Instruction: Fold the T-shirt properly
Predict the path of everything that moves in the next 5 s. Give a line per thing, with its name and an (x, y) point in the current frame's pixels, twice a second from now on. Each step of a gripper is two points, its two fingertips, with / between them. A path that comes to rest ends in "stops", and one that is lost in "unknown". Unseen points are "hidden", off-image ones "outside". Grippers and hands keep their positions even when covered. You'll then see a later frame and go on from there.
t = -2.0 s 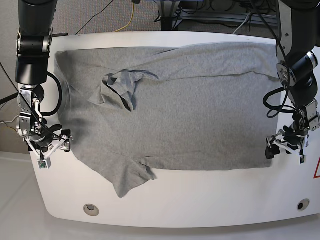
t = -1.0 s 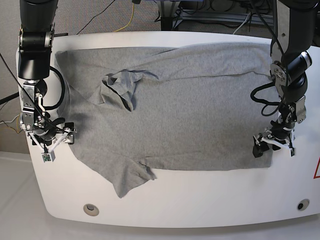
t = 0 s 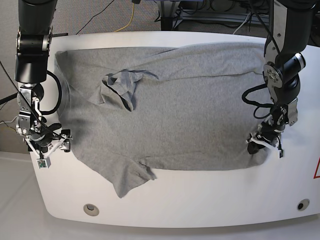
robot's left gripper: (255, 152)/(252, 153) (257, 150)/(255, 150) (257, 150)/(255, 150) (257, 150)/(255, 150) (257, 150)/(256, 150) (257, 150)/(256, 150) (257, 149)/(256, 150) (258, 148)/(256, 148) (258, 146)/(256, 147) (258, 144)/(256, 144) (274, 146)/(272, 146)
robot's right gripper: (68, 151)/(48, 151) (73, 147)/(54, 146) (77, 150)/(59, 148) (80, 147)/(62, 144) (85, 146)/(67, 143) (90, 147)/(73, 144) (86, 143)/(78, 142) (84, 141)/(83, 140) (83, 140)/(81, 140) (75, 140)/(73, 140) (76, 141)/(74, 141)

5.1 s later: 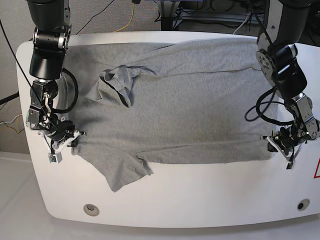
robot's left gripper: (273, 150)/(271, 150) (271, 148)/(268, 148) (276, 136)/(273, 135) (281, 130)/(278, 129) (297, 146)/(282, 143) (285, 151)/(269, 150) (273, 148)/(258, 149) (267, 149)/(253, 150) (260, 151)/(246, 153) (255, 153)/(241, 154) (249, 151)/(248, 151)
robot's right gripper: (75, 145)/(73, 145) (72, 150)/(70, 150) (67, 145)/(65, 145) (65, 140)/(63, 140) (66, 140)/(64, 140) (68, 139)/(66, 139) (64, 140)/(62, 139) stops

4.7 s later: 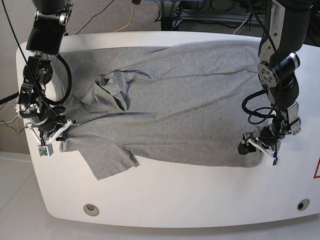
robot's left gripper: (255, 153)/(242, 154) (249, 151)/(249, 151) (257, 148)/(256, 148) (264, 146)/(263, 146) (265, 142)/(264, 142) (276, 143)/(275, 143) (279, 148)/(278, 147) (280, 159)/(264, 155) (271, 158)/(250, 154) (270, 153)/(249, 153) (255, 156)/(235, 156)
robot's right gripper: (64, 139)/(62, 139) (64, 139)/(62, 139) (64, 139)/(62, 139) (65, 136)/(63, 136) (64, 136)/(62, 136) (67, 135)/(65, 135) (68, 135)/(66, 135) stops

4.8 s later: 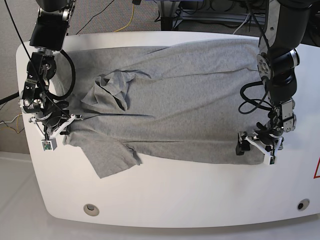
robot's left gripper: (261, 155)/(240, 155) (246, 153)/(245, 153) (246, 153)/(245, 152) (249, 150)/(248, 150) (263, 159)/(262, 159) (264, 154)/(263, 154) (257, 134)/(256, 134) (263, 145)/(262, 145) (270, 169)/(258, 166) (277, 166)/(254, 164) (272, 157)/(249, 155)
robot's right gripper: (68, 133)/(66, 133) (68, 131)/(66, 131) (68, 130)/(66, 130) (68, 130)/(66, 130) (68, 130)/(66, 130) (69, 130)/(67, 130) (66, 126)/(64, 126) (68, 121)/(66, 121) (72, 123)/(70, 123) stops

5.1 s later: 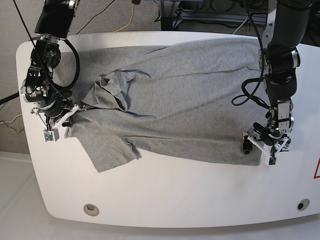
grey T-shirt: (162, 103) (162, 103) (161, 103) (160, 103) (160, 103) (159, 103) (159, 102) (158, 101) (157, 99) (156, 96) (155, 93)
robot's left gripper: (271, 156)/(247, 154) (261, 154)/(238, 153) (243, 153)/(240, 152) (242, 152)/(240, 152) (243, 151)/(241, 151) (243, 145)/(242, 145) (246, 135)/(245, 134) (250, 137)/(248, 136) (254, 136)/(253, 135) (259, 130)/(257, 129) (257, 116)/(256, 116)
robot's right gripper: (71, 125)/(69, 125) (71, 125)/(69, 125) (71, 125)/(69, 125) (71, 125)/(69, 125) (71, 125)/(69, 125) (71, 125)/(69, 125) (72, 125)/(70, 125) (72, 125)/(70, 125) (71, 128)/(69, 128) (66, 121)/(64, 121) (65, 116)/(63, 116)

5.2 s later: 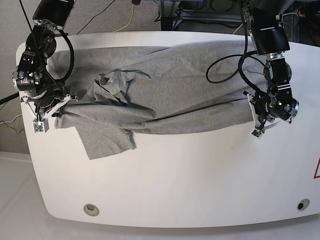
grey T-shirt: (155, 91) (154, 89) (155, 84) (158, 79) (160, 77) stops
robot's left gripper: (257, 112)/(256, 111) (256, 105)/(255, 104) (260, 102)/(259, 101) (263, 99)/(262, 98) (265, 94)/(264, 93) (265, 92)/(263, 92) (264, 92)/(263, 91) (264, 92)/(263, 91) (268, 94)/(261, 89) (269, 96)/(260, 89) (270, 105)/(261, 99)
robot's right gripper: (60, 115)/(58, 115) (57, 107)/(55, 107) (56, 97)/(54, 97) (54, 83)/(52, 83) (62, 79)/(60, 78) (65, 79)/(63, 78) (65, 78)/(63, 78) (65, 78)/(63, 78) (72, 81)/(56, 79) (71, 86)/(54, 84) (66, 96)/(49, 94)

